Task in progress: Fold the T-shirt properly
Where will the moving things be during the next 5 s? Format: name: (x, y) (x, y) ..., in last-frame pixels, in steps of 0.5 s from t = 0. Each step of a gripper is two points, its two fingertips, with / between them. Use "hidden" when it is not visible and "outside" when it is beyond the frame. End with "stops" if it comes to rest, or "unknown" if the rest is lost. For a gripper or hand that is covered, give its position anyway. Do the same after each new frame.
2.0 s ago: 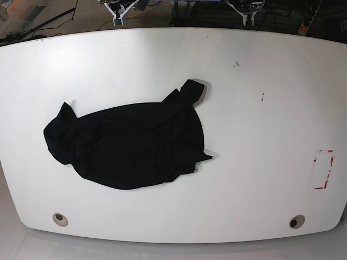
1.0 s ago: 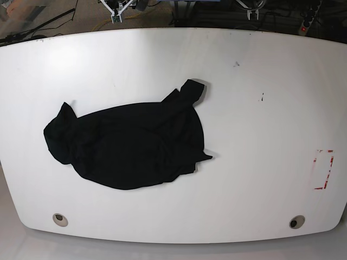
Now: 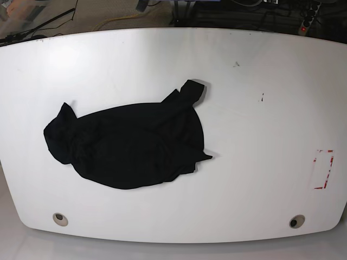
robot's left gripper: outside (278, 15)/(260, 12) (280, 46)/(258, 43) (280, 51)/(258, 49) (267, 60)/(244, 56) (265, 65)/(242, 62) (263, 68)/(240, 64) (241, 83)/(217, 75) (218, 106)/(196, 97) (197, 103)/(176, 92) (191, 105)/(172, 93)
robot's right gripper: outside (120, 3)/(108, 4) (112, 52)/(100, 55) (107, 94)/(85, 101) (98, 124)/(78, 134) (110, 125)/(91, 135) (114, 126)/(96, 135) (104, 126)/(90, 131) (99, 134)/(98, 135) (91, 143)/(87, 145) (99, 131)/(78, 135)

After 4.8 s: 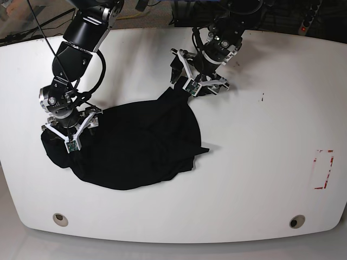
black T-shirt: (127, 141) (127, 141) (127, 142) (135, 144) (149, 146) (176, 146) (202, 143) (204, 143) (204, 144) stops
robot's left gripper: (194, 100)/(175, 89) (187, 102)/(178, 96) (183, 100)/(182, 100) (192, 105)/(191, 104) (227, 145)/(226, 144) (260, 195)/(258, 195) (264, 160)/(263, 159) (272, 131)/(271, 131) (273, 124)/(272, 123) (273, 124)/(271, 124) (272, 121)/(270, 120)
robot's right gripper: (91, 135)/(70, 139) (107, 130)/(87, 132) (105, 138)/(95, 139) (99, 142)/(99, 142) (78, 180)/(77, 180) (85, 230)/(84, 231) (128, 168)/(105, 179) (183, 137)/(166, 159) (188, 119)/(179, 144) (182, 117)/(178, 139) (178, 129)/(176, 139)

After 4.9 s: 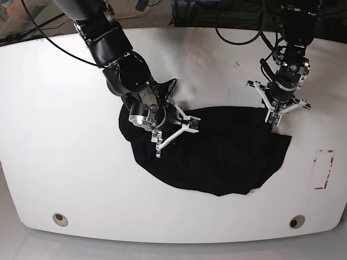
black T-shirt: (204, 146) (204, 146) (204, 146) (202, 147) (199, 149) (208, 171) (231, 210) (235, 204) (218, 153) (219, 132) (219, 131)
robot's left gripper: (271, 120)/(270, 120) (272, 121)/(270, 121) (271, 121)/(270, 120) (267, 120)/(266, 120) (291, 140)/(290, 140) (315, 192)/(313, 192) outside outside (332, 130)/(331, 130) (321, 82)/(320, 82) (320, 84)/(293, 73)
robot's right gripper: (178, 129)/(176, 139) (181, 127)/(177, 143) (176, 130)/(172, 147) (171, 139)/(171, 140) (163, 179)/(162, 181) (144, 244)/(143, 246) outside outside (83, 172)/(82, 173) (86, 133)/(84, 134) (90, 130)/(89, 130)

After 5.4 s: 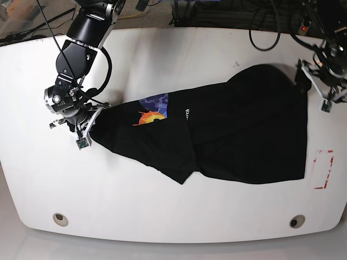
black T-shirt: (218, 130) (219, 131) (219, 131) (219, 131) (219, 131) (219, 131) (225, 149) (232, 167) (218, 216) (202, 211) (190, 152)
robot's left gripper: (330, 113)/(303, 103) (338, 130)/(314, 129) (323, 153)/(303, 158) (312, 145)/(293, 153) (297, 151)/(282, 156) (293, 152)/(292, 152) (304, 156)/(303, 156) (323, 204)/(323, 204) outside (346, 230)/(346, 230) (316, 157)/(315, 157)
robot's right gripper: (90, 130)/(88, 130) (90, 130)/(89, 130) (91, 131)/(89, 131) (90, 130)/(89, 131) (91, 131)/(89, 131) (90, 133)/(89, 133) (87, 165)/(86, 166) (79, 225)/(78, 226) outside (41, 242)/(39, 242) (71, 149)/(70, 149)

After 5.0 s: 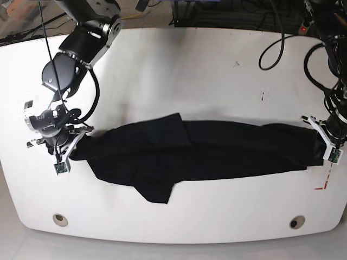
black T-shirt: (190, 152) (196, 135) (197, 126) (198, 118) stops
robot's left gripper: (316, 157)/(315, 157) (315, 119)/(314, 119) (310, 94)/(310, 94) (312, 91)/(312, 91) (312, 97)/(312, 96) (311, 95)/(310, 95) stops
robot's right gripper: (71, 149)/(70, 149) (87, 113)/(86, 113) (89, 90)/(88, 90) (103, 83)/(87, 88) (141, 77)/(124, 93) (173, 68)/(161, 88) (184, 66)/(174, 86) (185, 75)/(183, 79) (184, 76)/(184, 76) (178, 92)/(178, 93) (191, 63)/(184, 81)

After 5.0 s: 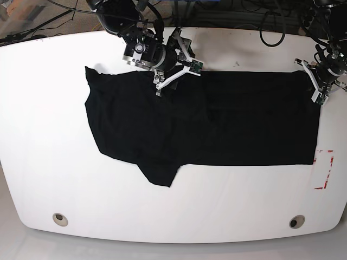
robot's right gripper: (191, 63)/(184, 81) (186, 76)/(185, 79) (187, 80)/(186, 81) (189, 69)/(185, 80) (191, 74)/(189, 79) (193, 81)/(192, 82) (181, 106)/(181, 107) (142, 147)/(141, 148) (135, 159)/(135, 159) (111, 147)/(89, 161) (100, 109)/(77, 119)

